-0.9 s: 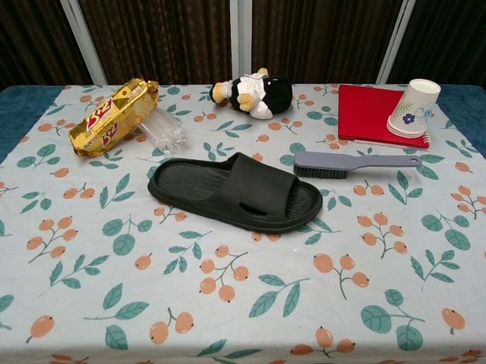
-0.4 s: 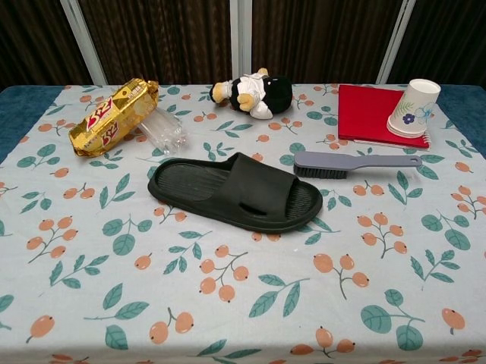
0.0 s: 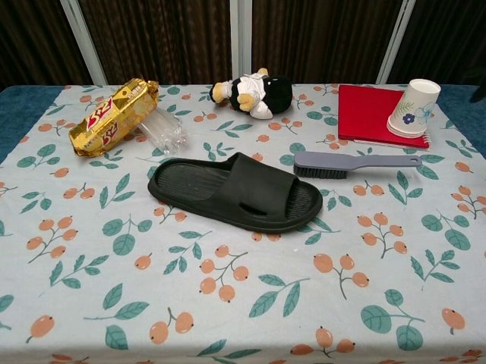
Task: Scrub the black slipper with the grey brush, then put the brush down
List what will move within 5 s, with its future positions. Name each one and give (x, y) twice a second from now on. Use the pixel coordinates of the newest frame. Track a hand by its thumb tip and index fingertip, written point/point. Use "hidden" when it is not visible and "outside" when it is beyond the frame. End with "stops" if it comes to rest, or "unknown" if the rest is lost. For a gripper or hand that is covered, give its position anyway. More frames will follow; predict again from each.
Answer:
grey brush: (352, 164) (352, 164) (352, 164) (352, 164) (352, 163) (356, 154) (362, 129) (381, 86) (382, 80) (356, 114) (324, 138)
left robot hand: outside outside outside outside outside outside outside (92, 160)/(146, 81) (147, 189)/(204, 127) (171, 199)/(226, 155) (174, 198)/(218, 163)
right robot hand: outside (404, 185)/(375, 144) (396, 189)/(379, 160) (385, 195)/(371, 171) (362, 187)/(358, 162) (357, 171)/(358, 154) (364, 141)/(367, 131) (387, 97)/(392, 87) (388, 92)/(393, 81) (363, 126)/(368, 115) (332, 146)/(336, 136)

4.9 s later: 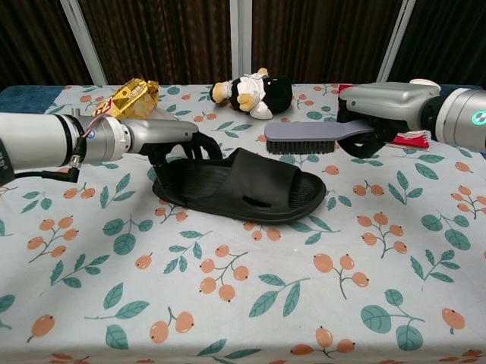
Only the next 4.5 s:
grey brush: (332, 135) (295, 149) (301, 136) (298, 156) (301, 152) (303, 172) (335, 154) (364, 135) (356, 167) (355, 173)
left robot hand: (175, 198)/(219, 163) (173, 198)/(216, 162) (173, 198)/(216, 162) (174, 198)/(216, 163) (174, 198)/(217, 163) (175, 198)/(218, 163) (174, 189)/(220, 140) (140, 153)/(182, 82) (89, 113)/(123, 30) outside
right robot hand: (339, 143)/(344, 133) (305, 159)/(306, 148) (310, 148)/(312, 136) (309, 167)/(307, 154) (311, 163)/(310, 150) (317, 182)/(312, 168) (347, 167)/(346, 152) (375, 145)/(374, 131) (374, 168)/(361, 155) outside

